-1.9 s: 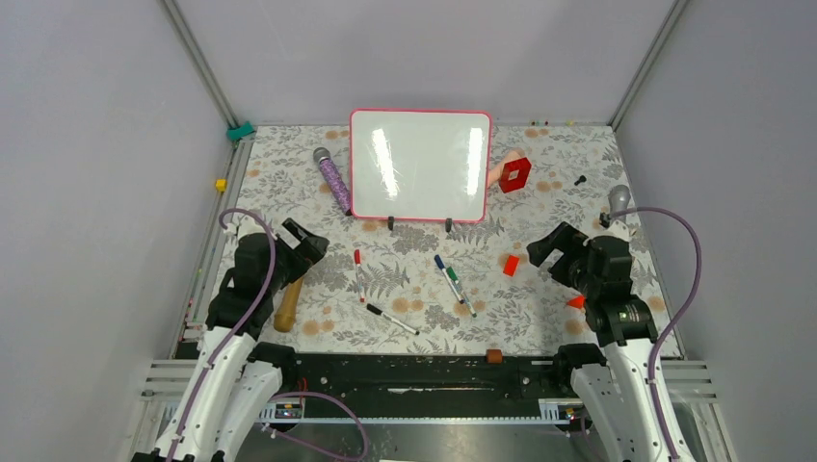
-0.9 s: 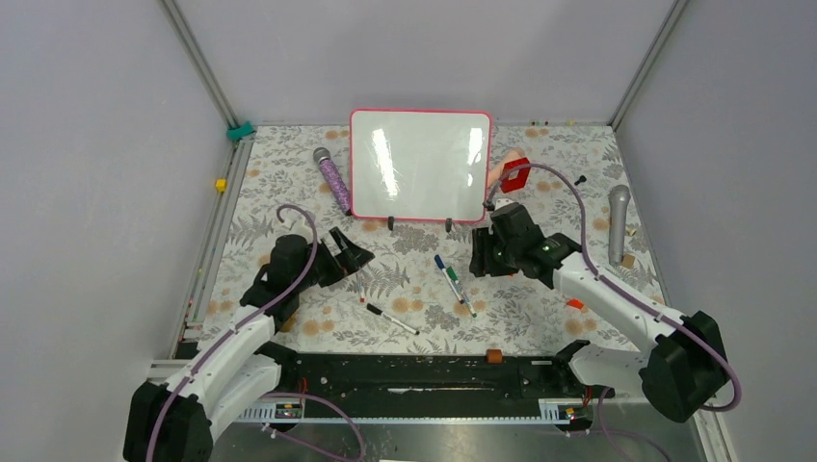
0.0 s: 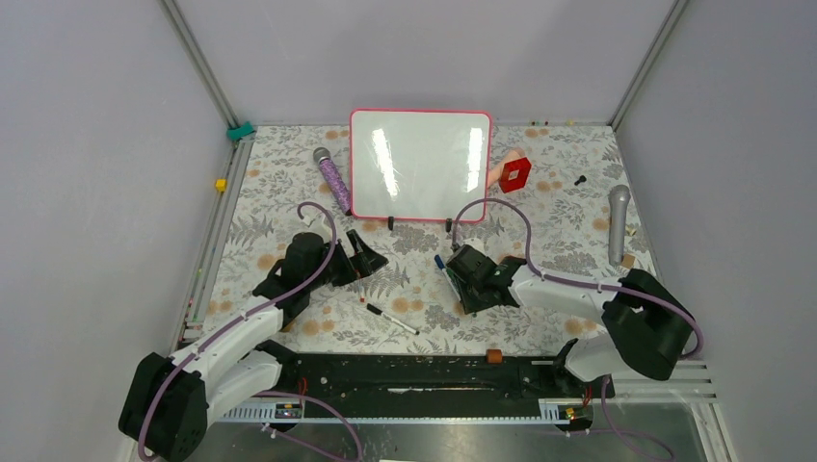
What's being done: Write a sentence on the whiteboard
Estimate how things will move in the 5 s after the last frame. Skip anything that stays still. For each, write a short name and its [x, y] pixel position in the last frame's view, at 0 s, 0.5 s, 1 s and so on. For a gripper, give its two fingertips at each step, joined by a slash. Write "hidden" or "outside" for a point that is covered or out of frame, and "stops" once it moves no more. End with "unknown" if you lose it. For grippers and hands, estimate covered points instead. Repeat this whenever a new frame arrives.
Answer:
green marker with white barrel: [463, 294] [452, 278] [434, 279] [426, 285] [428, 283] [431, 272] [430, 248] [432, 241] [442, 241] [462, 251] hidden
green marker cap: hidden [437, 253] [421, 259] [411, 264] [414, 262] [416, 251] [409, 229] [398, 222] [367, 213] [367, 229] [380, 250]
robot's left gripper: [362, 269]/[386, 260] [369, 260]/[390, 254] [402, 252]/[415, 249] [404, 257]/[415, 253] [416, 258]/[418, 257] [421, 250]/[421, 249] [409, 218]/[409, 217] [406, 217]/[406, 215] [374, 208]/[374, 207] [370, 230]/[371, 228] [388, 269]/[390, 268]
robot's right gripper: [467, 306]/[477, 303] [474, 298]/[475, 297] [436, 291]/[436, 291] [432, 296]/[433, 295] [432, 295]/[433, 295] [431, 287]/[449, 277] [427, 246]/[441, 244] [419, 235]/[422, 234] [432, 242]/[434, 241] [459, 249]/[462, 248] [461, 260]/[464, 259]

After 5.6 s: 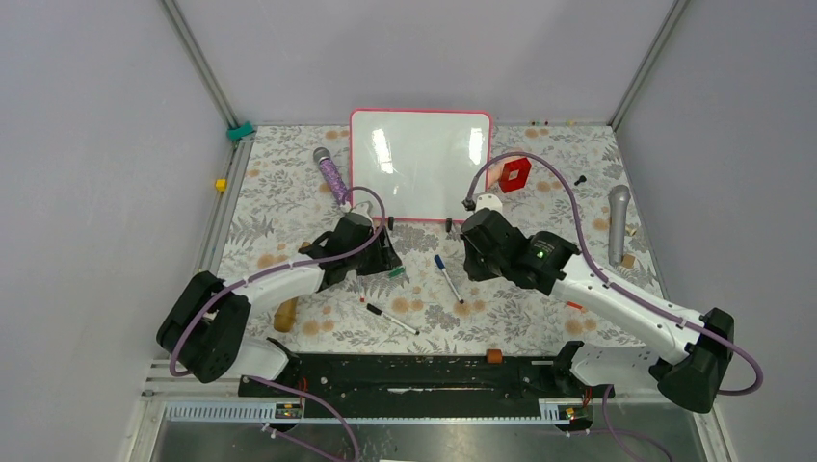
pink-framed whiteboard: [420, 166] [420, 166] [420, 166] [420, 166] [420, 167] [420, 170] [420, 173] [421, 174] [416, 178] [412, 184] [412, 185]
robot's left gripper: [384, 266]/[399, 262] [359, 246]/[386, 239] [335, 201]/[362, 192] [345, 178]/[366, 172] [358, 183]/[371, 179] [370, 207]/[378, 204] [371, 227]/[380, 226] [375, 222]/[378, 221] [378, 235]/[380, 234] [374, 240]/[378, 240] [368, 240]/[378, 239]
robot's right gripper: [467, 266]/[470, 265] [469, 260]/[472, 259] [463, 263]/[466, 261] [471, 260]/[474, 259] [469, 265]/[472, 264] [438, 249]/[441, 247] [442, 245]/[444, 244] [452, 251]/[455, 250] [452, 252]/[455, 250] [490, 215]/[493, 215] [499, 151]/[501, 152]

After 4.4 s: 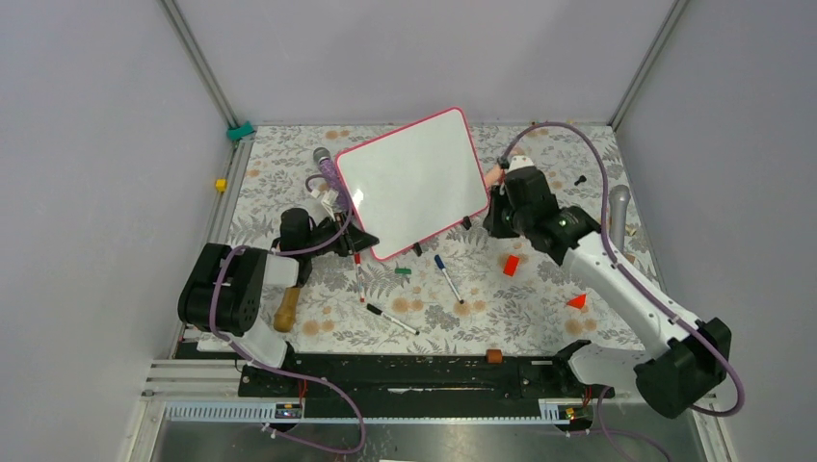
green marker with white barrel: hidden hidden hidden [486, 139] hidden hidden hidden hidden hidden [538, 113] [550, 119]
robot's right gripper: [486, 223]/[489, 222] [499, 159]/[502, 160] [487, 131]/[489, 133] [479, 130]/[480, 132] [462, 137]/[463, 139] [460, 157]/[461, 159] [466, 151]/[467, 153] [483, 134]/[484, 137] [509, 107]/[510, 109] [533, 106]/[534, 109] [546, 114]/[547, 116]

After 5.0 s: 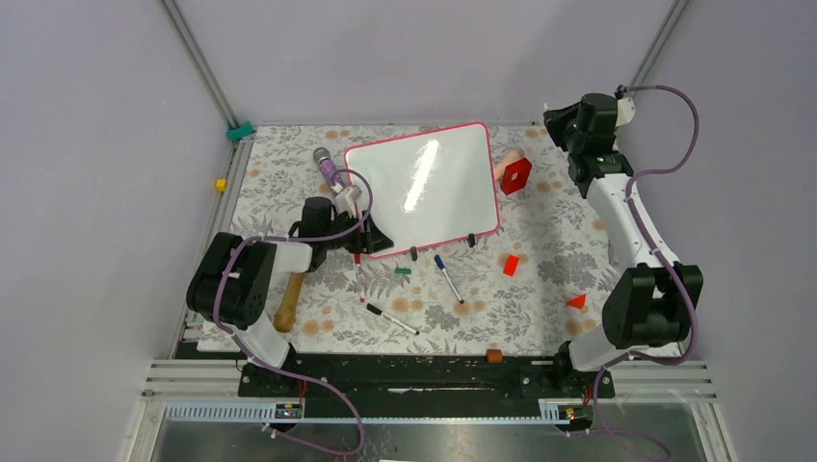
green marker with white barrel: [551, 120] [558, 124] [552, 129] [546, 134] [541, 139] [535, 144] [530, 149] [521, 151] [510, 152] [488, 165] [474, 168]
robot's left gripper: [381, 242]/[393, 243] [381, 242]/[394, 243] [356, 240]/[378, 239] [317, 228]/[347, 222] [308, 233]/[339, 229] [318, 218]/[348, 215] [319, 203]/[342, 200] [325, 189]/[331, 185] [351, 196]/[354, 196] [356, 197]/[359, 198] [362, 203]/[364, 202]
robot's right gripper: [547, 114]/[549, 117] [553, 119]/[555, 121] [547, 130]/[549, 132] [537, 135]/[539, 137] [536, 147]/[538, 149] [528, 147]/[529, 149] [525, 148]/[526, 150] [524, 149]/[526, 150] [509, 151]/[511, 152] [485, 164]/[487, 165] [472, 167]/[474, 168]

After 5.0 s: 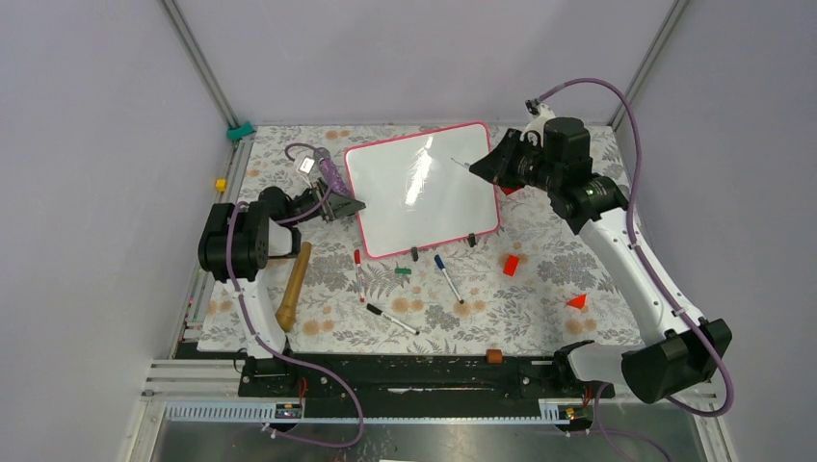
green marker with white barrel: [472, 168] [469, 171] [465, 173] [461, 175] [460, 176] [460, 177] [457, 178] [449, 180] [441, 181] [422, 173] [410, 169]
robot's left gripper: [362, 204]/[364, 203] [364, 213]/[366, 211] [369, 212]/[371, 210] [373, 213]/[377, 220] [373, 216]/[377, 224] stops
robot's right gripper: [472, 168]/[474, 169] [473, 170]/[476, 171] [471, 169]/[474, 170] [460, 174]/[462, 175] [458, 177]/[461, 177] [456, 178]/[459, 178] [459, 177]/[461, 177] [458, 177]/[461, 177] [439, 183]/[442, 183] [410, 170]/[413, 169] [416, 172]/[419, 170]

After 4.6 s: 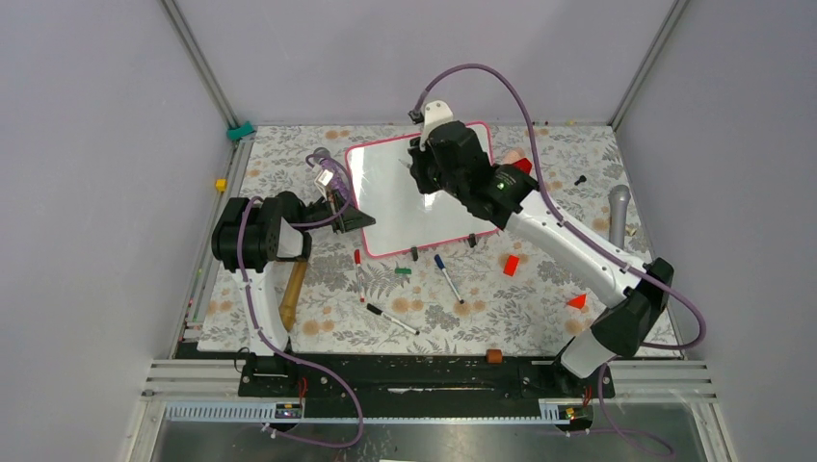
green marker with white barrel: [416, 170] [408, 169] [398, 166] [391, 164] [392, 171] [390, 166] hidden hidden hidden hidden hidden
robot's right gripper: [414, 170]/[417, 168] [409, 169]/[412, 167] [394, 164]/[396, 162] [387, 164]/[390, 163] [387, 180]/[389, 178] [385, 158]/[388, 157] [381, 165]/[384, 164] [373, 164]/[376, 163] [377, 165]/[380, 164] [378, 166]/[381, 165] [372, 162]/[374, 161]

